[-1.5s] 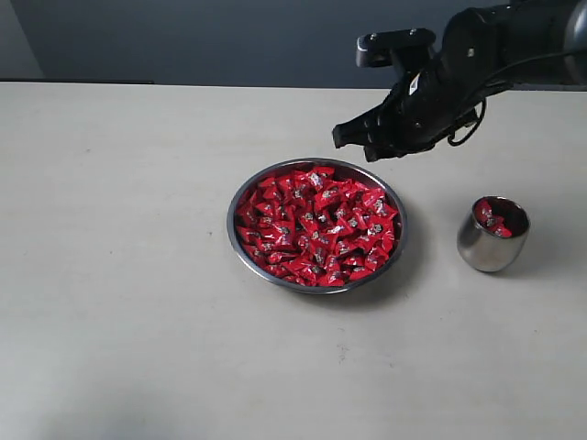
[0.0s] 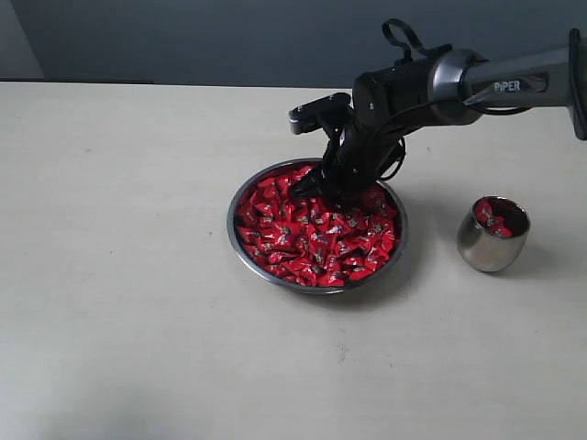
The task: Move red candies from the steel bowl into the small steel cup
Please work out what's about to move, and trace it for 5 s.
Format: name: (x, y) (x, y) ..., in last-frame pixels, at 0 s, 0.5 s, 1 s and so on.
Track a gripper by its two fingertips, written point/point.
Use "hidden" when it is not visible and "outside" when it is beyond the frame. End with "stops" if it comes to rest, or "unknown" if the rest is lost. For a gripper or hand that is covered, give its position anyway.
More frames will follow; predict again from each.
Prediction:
red wrapped candy: (327, 196) (334, 190) (341, 183) (350, 188) (391, 196) (469, 205) (503, 211) (508, 222) stops
robot's right gripper: (322, 207)/(334, 202) (328, 197)/(338, 193) (341, 191)/(342, 191) (346, 199)/(347, 199) (388, 179)/(388, 179) (508, 217)/(508, 217) (510, 208)/(511, 208) (498, 211)/(523, 206) (447, 179)/(470, 176) (338, 188)/(356, 184) (332, 186)/(349, 181)

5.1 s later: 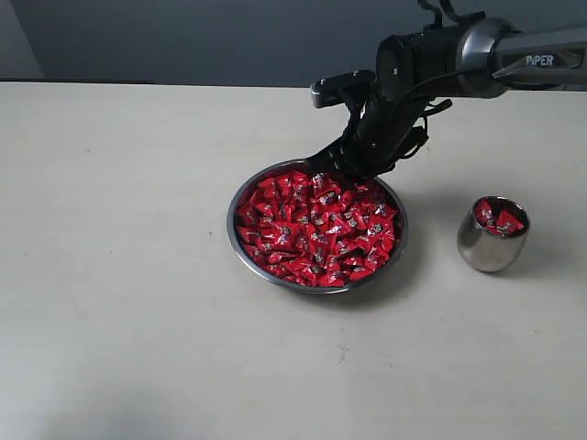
red wrapped candy: (349, 195) (347, 195) (346, 194) (348, 186) (355, 181) (373, 168) (491, 176) (507, 197) (495, 216) stops
robot's right gripper: (336, 190)/(352, 185) (340, 197)/(356, 193) (346, 197)/(347, 197) (349, 182)/(349, 182) (356, 188)/(356, 188) (371, 152)/(372, 152) (518, 165)/(518, 165) (515, 195)/(515, 195) (507, 211)/(507, 211) (494, 218)/(525, 213) (496, 205)/(528, 201)

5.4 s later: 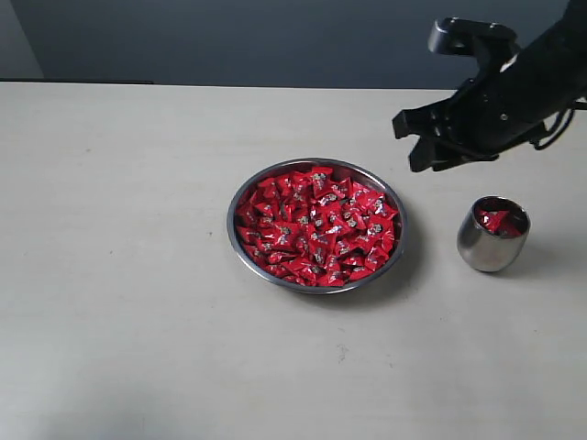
red wrapped candy: (322, 185) (322, 185) (322, 185) (323, 189) (323, 188) (337, 179) (432, 168) (499, 176) (514, 200) (522, 211) (522, 212)
robot's right gripper: (410, 166)/(432, 167) (310, 173)/(329, 169) (301, 169)/(319, 165) (306, 191)/(323, 186) (313, 192)/(326, 188) (318, 176)/(331, 172) (413, 179)/(429, 177) (511, 175)/(531, 172) (505, 197)/(523, 195) (508, 203)/(526, 200) (506, 204)/(528, 200)

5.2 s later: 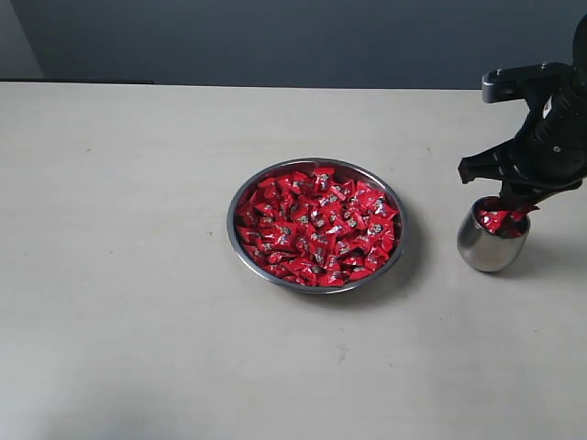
red wrapped candy: (521, 213) (513, 220) (508, 218) (503, 217) stops
robot's right gripper: (502, 204)/(524, 201) (494, 212)/(515, 209) (493, 209)/(515, 206) (485, 213)/(524, 208) (470, 185)/(508, 183) (318, 171)/(348, 169) (264, 180)/(292, 173) (276, 194)/(301, 184) (279, 192)/(298, 185) (293, 186)/(293, 185) (298, 186)/(298, 186)

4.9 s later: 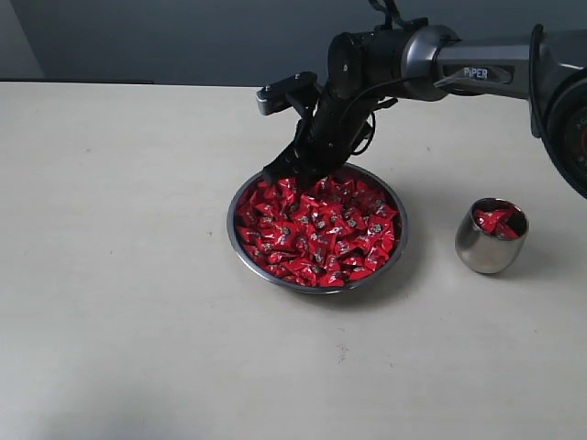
red wrapped candy: (304, 187) (322, 171) (469, 144) (511, 194) (516, 212) (515, 219) stops
robot's right gripper: (296, 188)/(297, 188) (308, 167)/(309, 167) (439, 142)/(440, 142) (512, 202)/(512, 202) (511, 208)/(512, 208) (496, 207)/(524, 202) (496, 204)/(525, 198) (402, 160)/(427, 158) (309, 206)/(331, 200) (274, 218)/(295, 210) (270, 233)/(291, 225)

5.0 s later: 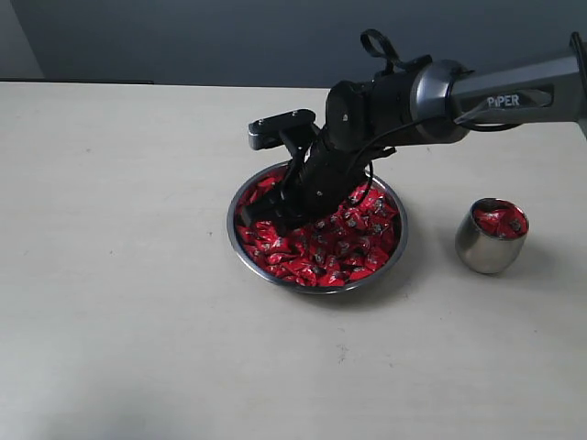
red wrapped candy: (281, 240) (277, 246) (274, 245) (285, 234) (297, 222) (322, 211) (405, 198) (489, 185) (504, 196) (513, 199) (515, 203)
robot's right gripper: (270, 233)/(291, 225) (261, 238)/(283, 233) (272, 236)/(272, 236) (270, 207)/(270, 207) (297, 203)/(297, 203) (307, 203)/(307, 203) (372, 174)/(372, 174) (512, 162)/(512, 162) (501, 180)/(501, 180) (522, 184)/(522, 184) (520, 189)/(520, 189)

